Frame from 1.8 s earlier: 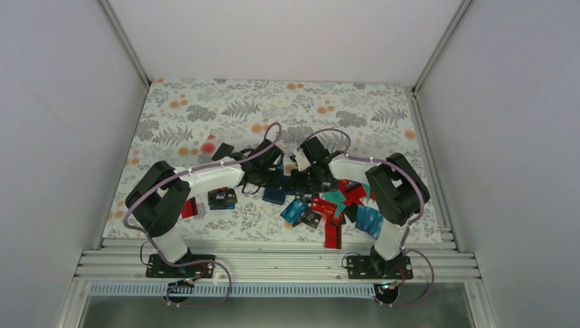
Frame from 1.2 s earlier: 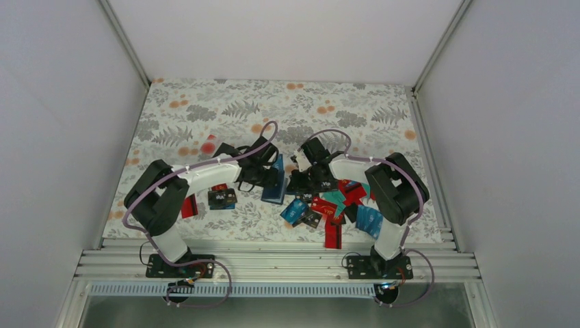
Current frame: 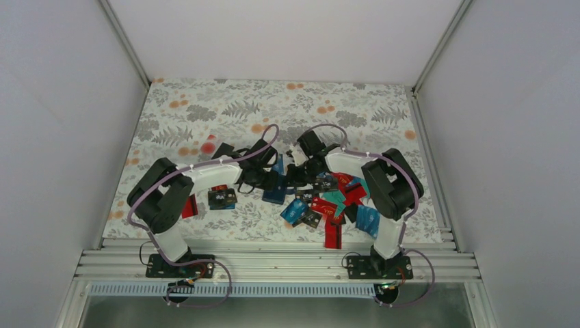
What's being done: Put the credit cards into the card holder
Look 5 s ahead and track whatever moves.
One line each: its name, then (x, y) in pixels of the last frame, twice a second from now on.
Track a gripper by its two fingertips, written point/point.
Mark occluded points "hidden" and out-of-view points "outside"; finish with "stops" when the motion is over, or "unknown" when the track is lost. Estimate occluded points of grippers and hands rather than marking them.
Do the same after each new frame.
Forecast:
robot's right gripper: (284, 185)/(285, 185) (284, 185)/(285, 185) (284, 185)/(285, 185) (284, 185)/(285, 185) (287, 174)/(291, 174) (298, 188)/(303, 187) (295, 191)/(299, 191) (296, 194)/(299, 194) (296, 194)/(297, 194) (290, 193)/(291, 193) (285, 190)/(286, 190)

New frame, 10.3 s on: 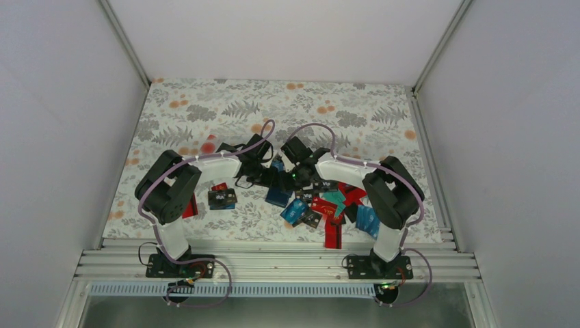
dark blue card holder: (279, 191) (279, 191) (279, 191) (278, 191) (276, 192) (271, 191) (270, 190) (267, 189) (258, 182) (248, 174) (246, 172)
robot's left gripper: (273, 182)/(279, 183) (273, 182)/(279, 183) (273, 182)/(279, 183) (273, 182)/(278, 183) (272, 182)/(278, 183) (261, 178)/(267, 179) (251, 173)/(260, 174) (252, 186)/(263, 188) (248, 184)/(259, 184) (234, 174)/(246, 173) (222, 143)/(249, 143)
robot's right gripper: (281, 189)/(282, 188) (282, 188)/(283, 187) (279, 180)/(280, 180) (284, 192)/(285, 192) (282, 189)/(283, 189) (286, 176)/(287, 176) (289, 182)/(294, 181) (281, 196)/(286, 196) (267, 189)/(271, 189) (255, 176)/(261, 176) (257, 141)/(280, 136)

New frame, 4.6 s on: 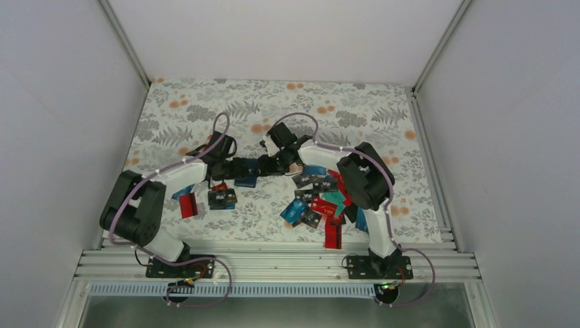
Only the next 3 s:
robot's left gripper: (229, 172)/(248, 170) (221, 132)/(250, 133) (185, 103)/(221, 103) (174, 116)/(210, 117) (165, 146)/(196, 143) (166, 144)/(195, 142) (169, 141)/(198, 141)
robot's right gripper: (255, 173)/(265, 173) (263, 133)/(287, 127) (293, 104)/(323, 100) (307, 104)/(340, 98) (346, 133)/(377, 135) (365, 148)/(393, 153) (360, 140)/(387, 141)

